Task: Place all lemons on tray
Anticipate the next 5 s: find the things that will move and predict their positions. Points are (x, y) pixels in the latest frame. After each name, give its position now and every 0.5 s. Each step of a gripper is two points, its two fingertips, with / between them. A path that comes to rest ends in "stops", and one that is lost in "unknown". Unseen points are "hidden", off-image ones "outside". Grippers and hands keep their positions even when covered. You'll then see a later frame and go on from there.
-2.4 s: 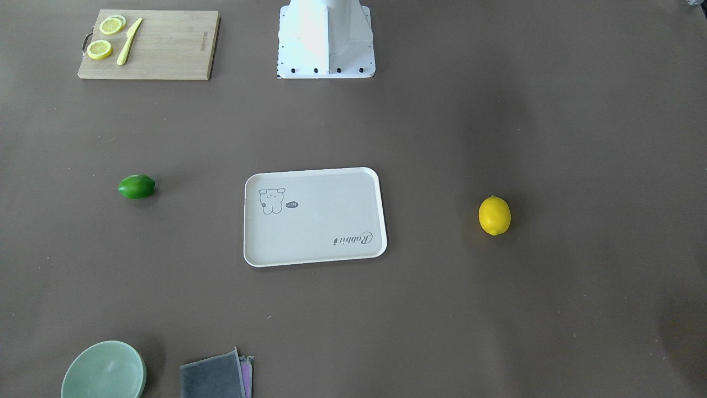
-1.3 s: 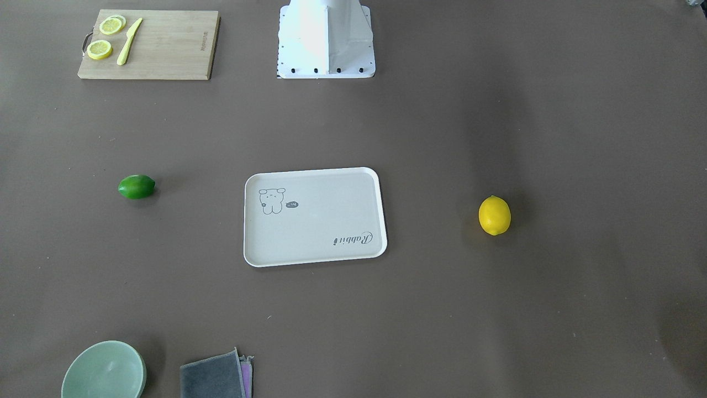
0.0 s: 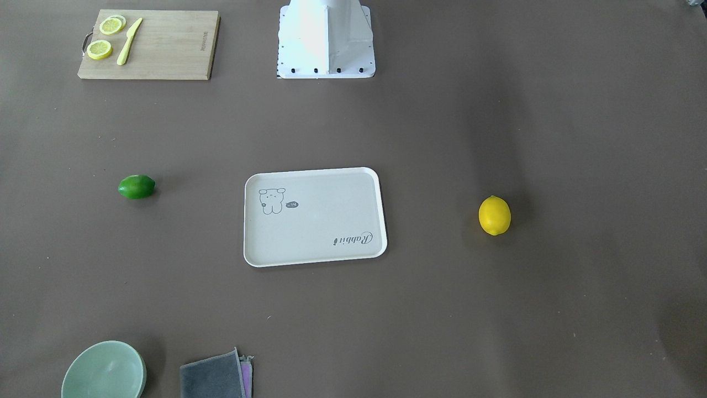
robot's left gripper: outside outside outside outside outside/(699, 116) (682, 151)/(646, 145) (604, 178)/(565, 172) (558, 184)/(520, 179) (558, 185)/(520, 181) (559, 185)/(521, 182) (546, 184)/(509, 182)
robot's right gripper: outside outside outside outside outside (32, 166)/(2, 163) (88, 180)/(61, 171) (133, 186)/(110, 172) (153, 194)/(133, 178) (152, 198)/(138, 186) (152, 199)/(139, 188)

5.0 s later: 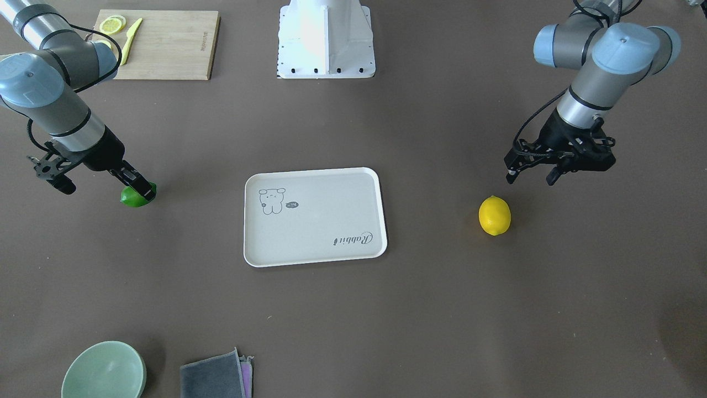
green lime: (138, 195) (186, 190) (235, 186) (264, 183) (274, 182) (274, 186) stops
yellow lemon: (495, 216) (495, 216) (495, 216) (489, 218) (477, 223) (426, 218) (372, 211) (358, 213) (359, 212) stops
robot's left gripper: (544, 184)/(506, 182) (515, 192)/(479, 191) (515, 201)/(479, 198) (501, 211)/(474, 209) (492, 216)/(468, 214) (433, 207)/(408, 205) (378, 203)/(353, 201) (376, 206)/(347, 204) (462, 193)/(421, 188) (612, 191)/(565, 181) outside/(676, 144)
robot's right gripper: (154, 200)/(140, 189) (199, 206)/(182, 195) (257, 189)/(238, 182) (284, 185)/(264, 180) (293, 184)/(272, 180) (291, 189)/(269, 185) (280, 197)/(244, 190) (217, 208)/(180, 201) (138, 217)/(98, 213) (22, 210)/outside outside

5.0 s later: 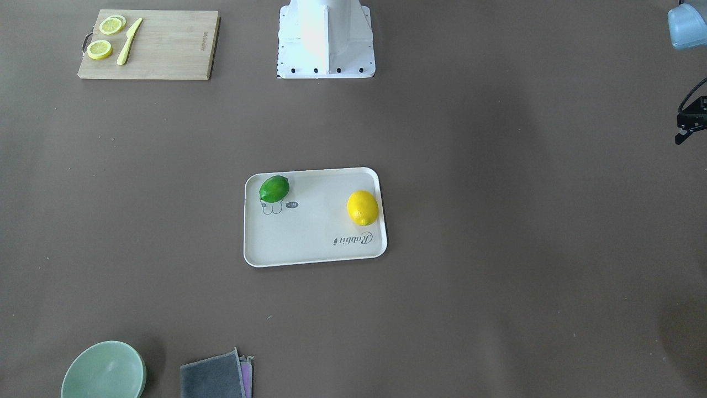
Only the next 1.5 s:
robot's left gripper: outside/(678, 143) outside/(696, 134) outside/(706, 129) outside/(706, 127)

